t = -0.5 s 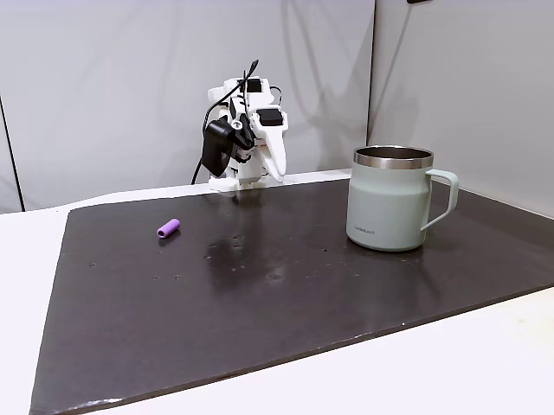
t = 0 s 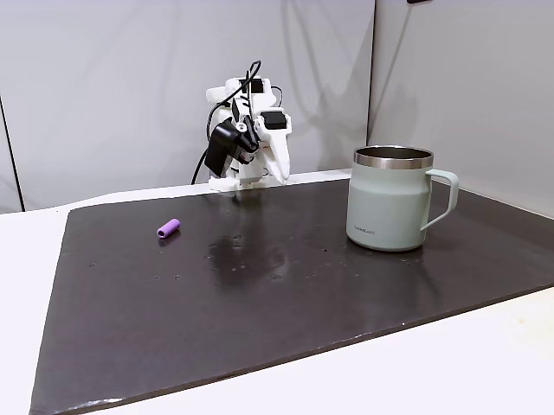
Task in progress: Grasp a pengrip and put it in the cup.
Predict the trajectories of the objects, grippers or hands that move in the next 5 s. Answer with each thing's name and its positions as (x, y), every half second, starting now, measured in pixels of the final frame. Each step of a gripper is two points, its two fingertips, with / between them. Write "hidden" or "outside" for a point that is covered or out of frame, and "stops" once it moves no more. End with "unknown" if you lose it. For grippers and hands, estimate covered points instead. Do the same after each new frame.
purple pen grip: (168, 228) (168, 228) (168, 228) (168, 228) (168, 228) (168, 228) (168, 228) (167, 229) (164, 226) (201, 184) (278, 133)
white robot gripper: (283, 184)/(287, 178) (230, 160)/(229, 155) (178, 135)/(171, 131) (163, 147)/(158, 145) (158, 167)/(157, 169) (141, 185)/(166, 186) (142, 218)/(186, 218) (153, 232)/(187, 234) (159, 225)/(176, 228) (196, 183)/(211, 185) (272, 132)/(287, 132)

